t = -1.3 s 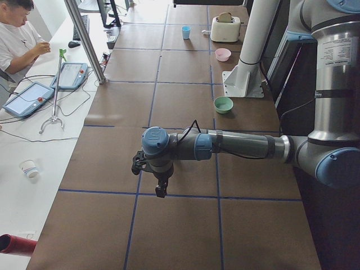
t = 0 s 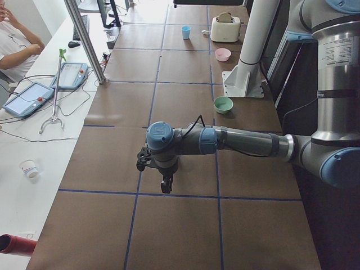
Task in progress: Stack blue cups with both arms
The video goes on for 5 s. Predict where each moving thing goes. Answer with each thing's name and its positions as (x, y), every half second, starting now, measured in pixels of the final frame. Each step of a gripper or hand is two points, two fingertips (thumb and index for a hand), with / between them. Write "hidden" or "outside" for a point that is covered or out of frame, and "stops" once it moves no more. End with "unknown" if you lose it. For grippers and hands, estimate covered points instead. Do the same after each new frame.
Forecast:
blue cup: hidden hidden hidden (175, 152) (175, 152) (175, 152) (175, 138) (175, 106) (175, 79) (178, 77) (180, 77)
left gripper: (166, 194)/(168, 191) (167, 185)/(169, 182) (168, 177)/(170, 174) (169, 168)/(171, 166) (169, 165)/(171, 162) (169, 162)/(171, 159) (170, 146)/(172, 143) (173, 111)/(174, 109) (175, 83)/(176, 80) (178, 81)/(178, 79) (179, 81)/(180, 79)

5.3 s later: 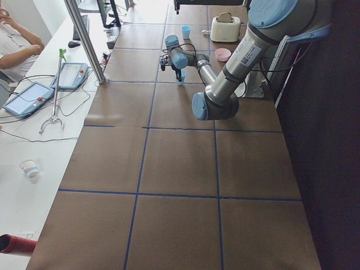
blue cup: (186, 33) (186, 33) (186, 33) (186, 33) (186, 33) (186, 33) (186, 33) (186, 33) (185, 39) (184, 47) (184, 55)
left gripper: (180, 82)/(181, 79) (179, 82)/(180, 80) (178, 82)/(179, 80) (175, 81)/(176, 79) (171, 79)/(172, 77) (169, 78)/(171, 76) (170, 79)/(171, 77) (170, 80)/(171, 78) (169, 82)/(171, 80) (169, 84)/(170, 82) (168, 86)/(169, 84)
right gripper: (177, 15)/(178, 13) (177, 16)/(178, 14) (177, 17)/(178, 15) (179, 20)/(180, 19) (183, 26)/(184, 24) (185, 29)/(186, 27) (185, 29)/(185, 27) (185, 29)/(185, 28) (184, 36)/(185, 34) (183, 44)/(184, 42) (182, 53)/(183, 51)
hand on the left: (2, 20)/(0, 16) (2, 20)/(0, 16) (2, 20)/(0, 16) (2, 19)/(0, 15) (2, 19)/(0, 15) (2, 18)/(0, 13) (2, 17)/(1, 11) (2, 16)/(1, 8) outside outside outside

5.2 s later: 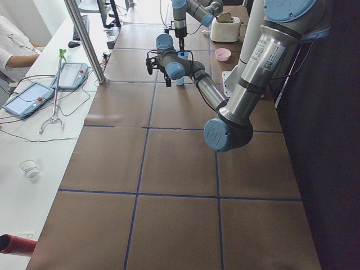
blue cup: (183, 58) (182, 64) (181, 70) (179, 75) stops
left gripper: (168, 87)/(169, 85) (168, 87)/(169, 85) (168, 87)/(169, 85) (168, 87)/(169, 85) (168, 88)/(169, 85) (157, 114)/(159, 111) (144, 145)/(146, 143) (135, 169)/(138, 166) (139, 173)/(142, 170) (142, 177)/(145, 174) (145, 181)/(147, 178)
right gripper: (182, 56)/(183, 53) (181, 61)/(182, 59) (180, 67)/(181, 64) (179, 71)/(180, 68) (179, 70)/(179, 68) (176, 52)/(177, 50) (173, 30)/(174, 29) (171, 14)/(172, 13) (171, 12)/(172, 11) (171, 10)/(173, 8) (170, 8)/(171, 7)

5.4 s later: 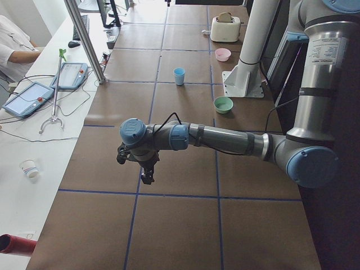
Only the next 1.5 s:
left gripper: (147, 184)/(149, 181) (149, 191)/(152, 187) (149, 193)/(152, 189) (149, 194)/(151, 190)

